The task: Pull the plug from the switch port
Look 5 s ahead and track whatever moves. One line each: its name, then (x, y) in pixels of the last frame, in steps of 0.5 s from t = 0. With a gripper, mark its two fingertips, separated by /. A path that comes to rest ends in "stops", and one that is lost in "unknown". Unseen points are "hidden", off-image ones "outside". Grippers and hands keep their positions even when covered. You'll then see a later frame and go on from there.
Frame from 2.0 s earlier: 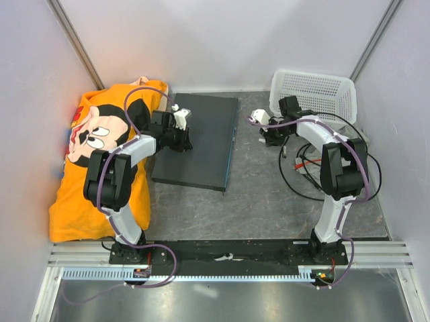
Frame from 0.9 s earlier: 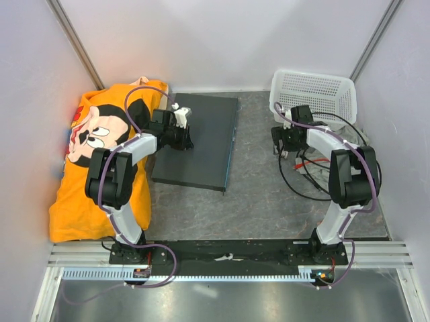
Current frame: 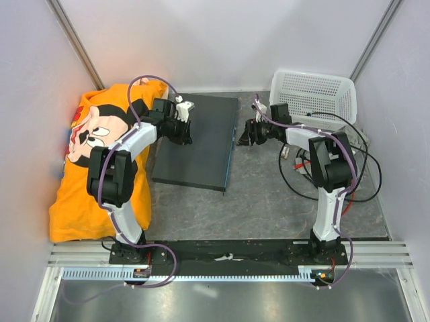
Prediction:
robot's right gripper: (237, 144)/(245, 142) (234, 142)/(239, 138) (234, 141)/(237, 134) (233, 143)/(235, 137) (234, 143)/(235, 139) (243, 147)/(243, 147) (242, 147)/(243, 140) (232, 137)/(233, 131) (234, 141)/(234, 134) (236, 143)/(237, 136) (234, 144)/(234, 136)

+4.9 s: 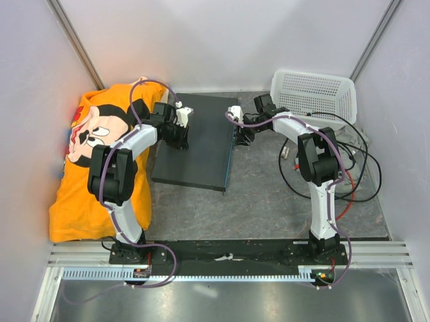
robot's right gripper: (234, 144)/(234, 136) (234, 144)/(235, 137) (233, 141)/(233, 140) (234, 141)/(234, 140) (236, 141)/(236, 140) (263, 144)/(263, 144) (245, 148)/(246, 139) (237, 144)/(238, 135) (235, 143)/(236, 136) (235, 141)/(235, 141) (237, 141)/(237, 141)

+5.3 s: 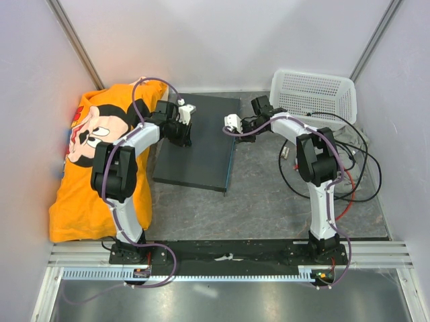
robot's right gripper: (238, 141)/(238, 141) (261, 150)/(261, 148) (243, 150)/(244, 140) (236, 148)/(238, 139) (235, 144)/(236, 138) (237, 142)/(237, 142) (242, 149)/(242, 145) (237, 144)/(239, 135) (235, 145)/(236, 137) (236, 142)/(236, 142) (237, 147)/(237, 147)

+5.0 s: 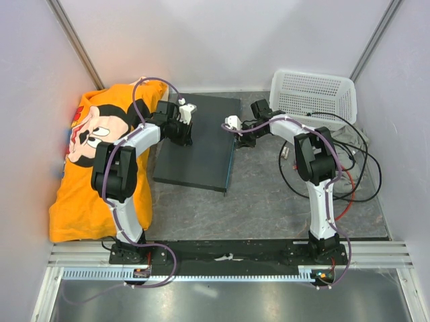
robot's left gripper: (190, 143)/(192, 143) (190, 143)/(192, 143) (190, 143)/(192, 143) (190, 143)/(192, 143) (191, 143)/(192, 143) (191, 142)/(192, 143) (196, 144)/(198, 145) (200, 146)/(201, 147) stops
robot's right gripper: (237, 147)/(237, 147) (236, 148)/(237, 141) (235, 147)/(236, 140) (234, 144)/(235, 138) (236, 142)/(236, 141) (248, 148)/(248, 143) (241, 144)/(252, 147) (239, 143)/(242, 147) (233, 140)/(235, 143) (233, 140)/(235, 143) (232, 139)/(233, 140)

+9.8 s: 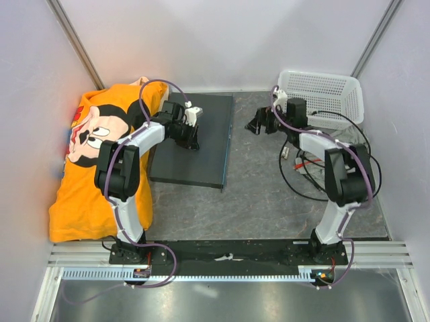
robot's left gripper: (198, 148)/(199, 148) (196, 146)/(197, 147) (196, 143)/(197, 144) (195, 138)/(196, 139) stops
robot's right gripper: (246, 127)/(260, 124) (235, 132)/(245, 122) (240, 145)/(246, 133) (230, 136)/(232, 123) (229, 137)/(229, 127) (234, 142)/(235, 132) (230, 143)/(230, 132) (229, 141)/(230, 133) (229, 139)/(229, 138) (231, 138)/(231, 138) (244, 142)/(244, 142)

